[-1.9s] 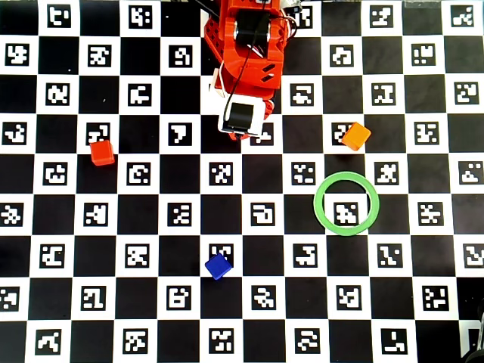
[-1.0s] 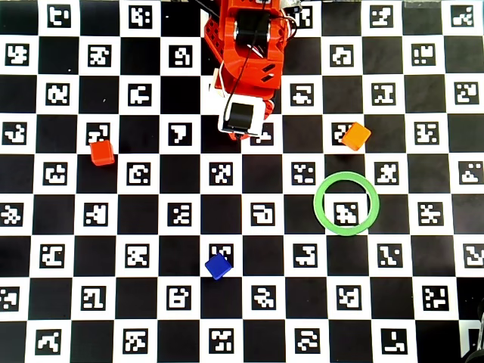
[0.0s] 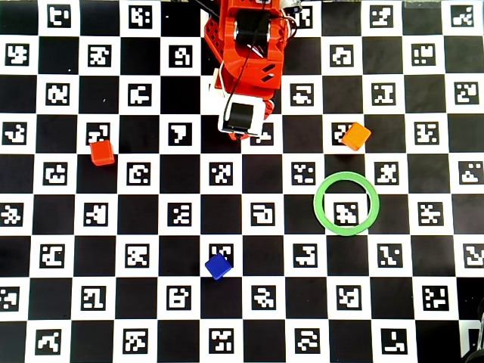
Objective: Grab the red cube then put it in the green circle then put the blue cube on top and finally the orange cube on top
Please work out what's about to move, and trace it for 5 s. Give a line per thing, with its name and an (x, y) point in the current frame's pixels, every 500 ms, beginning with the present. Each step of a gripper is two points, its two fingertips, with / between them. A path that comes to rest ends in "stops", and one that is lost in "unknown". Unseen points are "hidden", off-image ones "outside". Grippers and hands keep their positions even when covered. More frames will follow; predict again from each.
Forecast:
red robot gripper: (244, 138)/(235, 138) (245, 138)/(236, 138) (246, 138)/(237, 139) (251, 127)/(242, 122) (214, 146)/(206, 119) (155, 152)/(147, 120) (114, 159)/(107, 126) (104, 174)/(99, 138) (107, 183)/(102, 142) (108, 185)/(103, 142) (108, 173)/(103, 142)

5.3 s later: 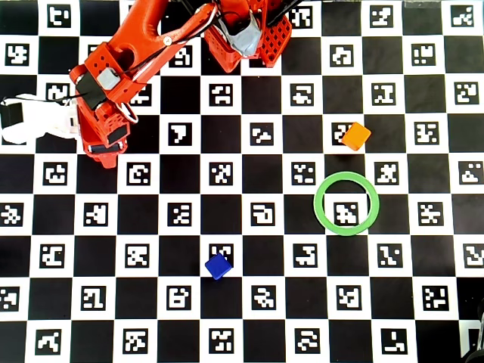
red robot gripper: (108, 165)/(104, 142) (173, 169)/(171, 145) (237, 172)/(237, 148) (304, 183)/(304, 159) (348, 205)/(347, 180) (353, 219)/(350, 195) (356, 220)/(352, 196) (356, 217)/(352, 193) (355, 216)/(352, 192) (355, 220)/(351, 190) (355, 225)/(351, 187)

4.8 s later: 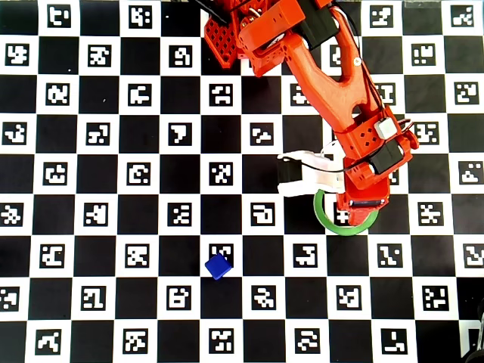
red robot gripper: (354, 224)/(350, 188) (355, 227)/(352, 186) (284, 248)/(292, 211) (212, 270)/(233, 236) (189, 283)/(214, 251) (198, 290)/(223, 257) (198, 287)/(224, 256) (197, 289)/(225, 257) (204, 284)/(224, 258) (207, 274)/(223, 253) (240, 253)/(253, 231)

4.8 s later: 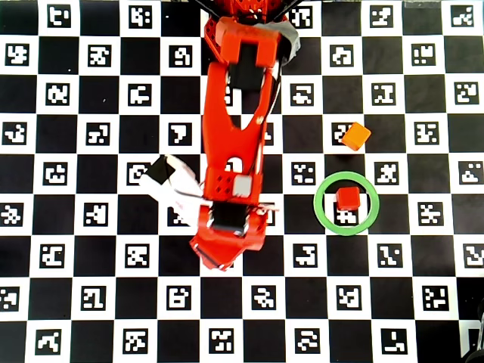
blue cube: hidden hidden (358, 190) (368, 200) (355, 197) hidden hidden hidden (349, 191) stops
red robot gripper: (209, 267)/(224, 246) (288, 232)/(298, 209) (360, 206)/(362, 179) (371, 216)/(371, 190) (360, 212)/(358, 186) (357, 215)/(355, 184) (353, 218)/(353, 182) (354, 222)/(355, 178) (354, 220)/(359, 170) (340, 203)/(354, 155) (329, 185)/(349, 138)

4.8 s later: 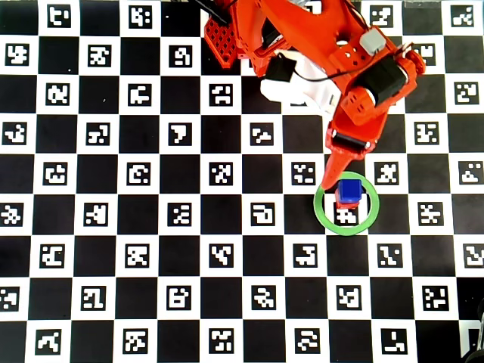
red robot gripper: (324, 188)/(345, 141) (336, 180)/(355, 133) (347, 172)/(366, 125) (354, 166)/(373, 119) (345, 170)/(365, 126) (341, 171)/(363, 127) (339, 170)/(362, 127) (338, 167)/(358, 131) (338, 165)/(354, 137) (340, 165)/(352, 141) (347, 170)/(354, 144)

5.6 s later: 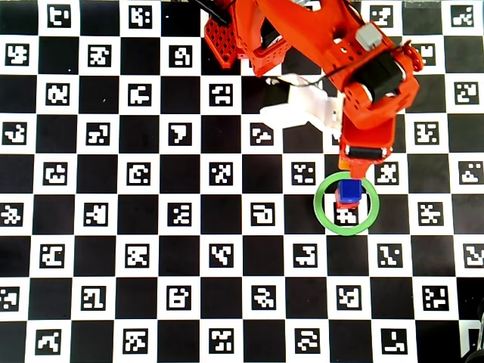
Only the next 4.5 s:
orange cube: (351, 159) (356, 170) (360, 181) (360, 189) (356, 189) (352, 186) stops
red robot gripper: (356, 176)/(357, 147) (364, 188)/(361, 158) (370, 199)/(364, 169) (370, 208)/(364, 178) (366, 208)/(360, 178) (363, 211)/(357, 174) (364, 226)/(357, 174) (367, 234)/(360, 169) (370, 227)/(358, 160) (296, 176)/(291, 147)

